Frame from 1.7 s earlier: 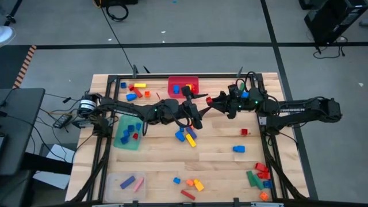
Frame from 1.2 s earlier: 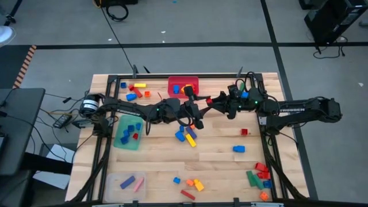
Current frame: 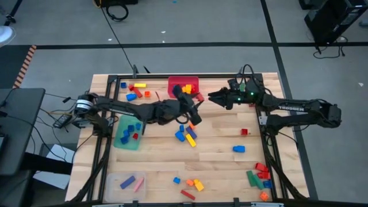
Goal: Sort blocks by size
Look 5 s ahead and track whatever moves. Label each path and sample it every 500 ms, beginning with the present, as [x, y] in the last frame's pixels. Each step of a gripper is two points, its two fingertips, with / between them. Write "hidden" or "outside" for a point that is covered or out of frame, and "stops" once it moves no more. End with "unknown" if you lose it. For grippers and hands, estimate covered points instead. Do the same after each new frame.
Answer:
small red cube: [200, 98] hidden hidden hidden hidden [134, 130] stops
robot's left gripper: [199, 94]/[203, 100] [154, 111]/[159, 114] [132, 123]/[137, 125] [127, 128]/[132, 129] [127, 126]/[135, 129] [132, 112]/[140, 115] [128, 100]/[134, 103] [127, 102]/[132, 107] [127, 92]/[133, 101] [126, 96]/[131, 104] [127, 97]/[130, 103]

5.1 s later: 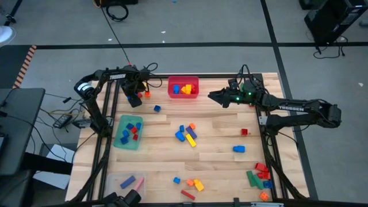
medium blue block: [132, 97] [132, 96] hidden hidden [156, 79] hidden [181, 82] [181, 83] hidden hidden hidden
robot's left gripper: [128, 97]/[130, 103] [128, 98]/[130, 102] [127, 97]/[130, 101] [133, 96]/[137, 99] [155, 82]/[159, 85] [174, 78]/[178, 81] [177, 87]/[181, 90] [176, 87]/[181, 90] [178, 81]/[185, 86] [187, 74]/[193, 81] [198, 92]/[202, 100]
robot's right gripper: [208, 95]/[209, 93] [207, 95]/[209, 92] [207, 94]/[210, 92] [207, 95]/[210, 92] [207, 98]/[209, 94] [207, 99]/[208, 94] [207, 100]/[208, 96] [207, 100]/[208, 96] [207, 98]/[209, 94] [209, 87]/[212, 82] [227, 74]/[235, 70]

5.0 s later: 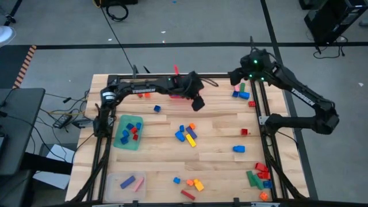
long pink block: [236, 86] [236, 86] [236, 86] [236, 86] [234, 89] [226, 91] [214, 92] [197, 103] [185, 112] stops
robot's left gripper: [198, 92]/[202, 100] [188, 94]/[192, 102] [183, 101]/[186, 108] [183, 101]/[186, 108] [183, 101]/[186, 108] [183, 100]/[187, 108] [184, 99]/[187, 108] [190, 108]/[190, 118] [190, 113]/[190, 119] [190, 117]/[190, 119] [189, 118]/[189, 121]
robot's right gripper: [227, 74]/[235, 70] [226, 82]/[233, 79] [230, 82]/[237, 81] [230, 86]/[236, 85] [230, 88]/[233, 87] [228, 81]/[230, 81] [212, 90]/[214, 89] [190, 104]/[191, 102] [181, 111]/[182, 109] [181, 112]/[182, 108] [181, 110]/[183, 104]

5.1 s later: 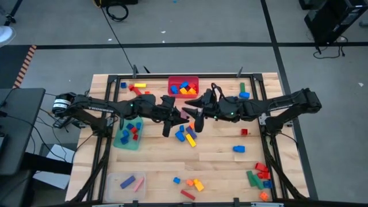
long pink block: [185, 114] [168, 119] [152, 130] [135, 169] [137, 179] [139, 185] [139, 187] [139, 189] stops
robot's left gripper: [189, 118]/[189, 121] [178, 113]/[179, 115] [153, 139]/[154, 140] [133, 179]/[135, 179] [131, 191]/[134, 193] [130, 193]/[132, 195] [131, 192]/[136, 195] [151, 174]/[155, 177] [166, 148]/[171, 151] [173, 129]/[182, 133] [152, 91]/[163, 93]
robot's right gripper: [183, 108]/[185, 102] [209, 114]/[211, 108] [215, 129]/[217, 124] [214, 129]/[215, 124] [213, 129]/[214, 123] [212, 130]/[213, 124] [212, 130]/[213, 124] [212, 130]/[213, 125] [213, 132]/[213, 127] [213, 134]/[213, 129] [211, 126]/[211, 122]

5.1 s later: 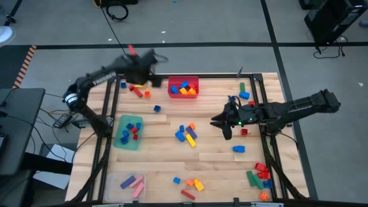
robot's left gripper: [143, 83]/[154, 85] [124, 72]/[132, 79] [122, 81]/[127, 88] [121, 84]/[124, 92] [121, 84]/[124, 92] [120, 83]/[124, 91] [123, 76]/[132, 80] [123, 79]/[133, 82] [124, 84]/[133, 86] [125, 81]/[134, 85] [127, 86]/[134, 91]
robot's right gripper: [210, 123]/[211, 119] [208, 111]/[210, 108] [207, 105]/[209, 102] stops

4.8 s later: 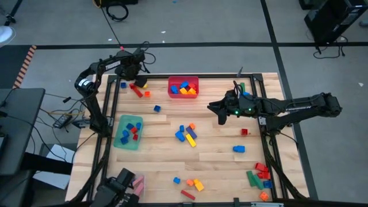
robot's left gripper: [128, 82]/[136, 86] [127, 86]/[134, 91] [130, 87]/[135, 91] [131, 88]/[134, 90] [131, 88]/[133, 90] [131, 88]/[133, 90] [129, 87]/[134, 91] [133, 78]/[139, 82] [134, 78]/[141, 79] [135, 81]/[142, 81] [134, 83]/[140, 83]

